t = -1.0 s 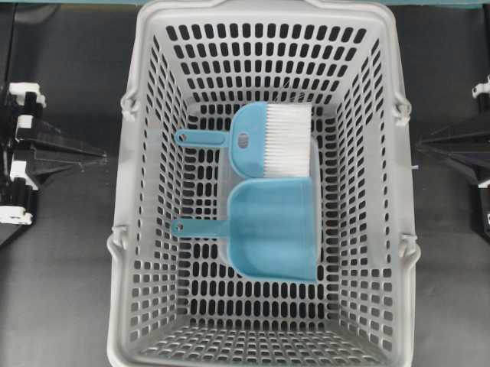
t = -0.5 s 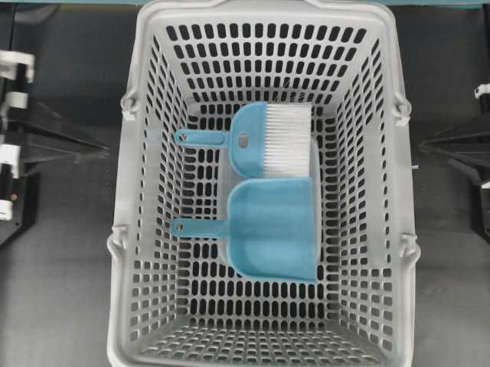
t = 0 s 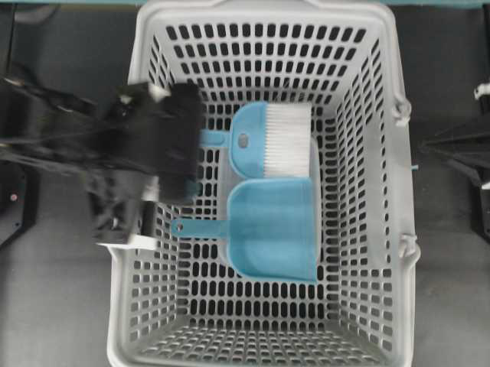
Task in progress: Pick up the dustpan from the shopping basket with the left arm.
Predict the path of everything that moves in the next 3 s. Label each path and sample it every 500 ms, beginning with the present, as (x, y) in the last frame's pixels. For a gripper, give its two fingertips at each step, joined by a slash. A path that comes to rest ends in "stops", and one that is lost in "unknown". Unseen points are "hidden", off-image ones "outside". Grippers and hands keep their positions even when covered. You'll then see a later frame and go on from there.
blue dustpan: (265, 229) (265, 229) (265, 229) (265, 229) (278, 217) (287, 198) (289, 186)
robot's left gripper: (215, 185)/(214, 192) (242, 182)/(238, 228) (243, 202)/(235, 259) (229, 214)/(225, 250) (242, 214)/(239, 238) (243, 176)/(241, 204) (243, 175)/(241, 203)
robot's right gripper: (442, 154)/(441, 142) (440, 161)/(439, 149) stops

